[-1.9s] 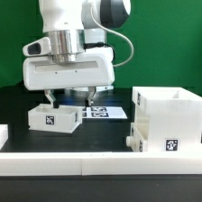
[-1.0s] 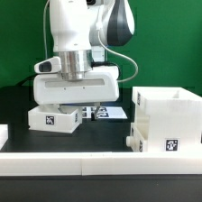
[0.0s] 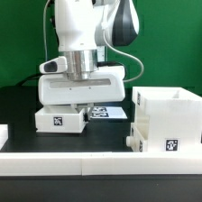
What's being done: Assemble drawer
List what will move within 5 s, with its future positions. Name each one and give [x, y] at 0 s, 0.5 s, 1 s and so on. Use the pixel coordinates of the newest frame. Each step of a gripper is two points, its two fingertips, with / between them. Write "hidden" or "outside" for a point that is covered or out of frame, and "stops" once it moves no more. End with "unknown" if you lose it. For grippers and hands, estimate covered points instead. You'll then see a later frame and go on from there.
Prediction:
white drawer with knob: [62, 119] [87, 114] [94, 116] [99, 118] [104, 118] [108, 118] [112, 119] [114, 120] [116, 121] [118, 122] [119, 122]
gripper: [83, 121]/[85, 121] [108, 114]/[110, 114] [113, 113]/[115, 113] [105, 113]/[107, 113] [101, 114]/[102, 113] [93, 115]/[93, 114] [97, 115]/[97, 115] [98, 116]/[98, 115] [104, 118]/[104, 117] [105, 118]/[105, 118] [106, 119]/[106, 118]

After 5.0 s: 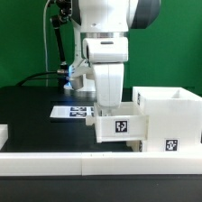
white drawer with knob: [119, 122] [121, 122] [122, 121] [126, 121] [130, 121] [131, 121] [131, 121] [131, 121] [131, 121] [134, 120] [146, 120]
gripper: [106, 119]/[106, 118] [106, 119]/[106, 118] [106, 119]/[106, 118] [115, 118]/[114, 117] [115, 118]/[115, 117] [119, 113]/[114, 107] [109, 99]/[105, 91] [99, 100]/[95, 90] [92, 113]/[89, 102] [107, 124]/[104, 111] [117, 127]/[112, 113]

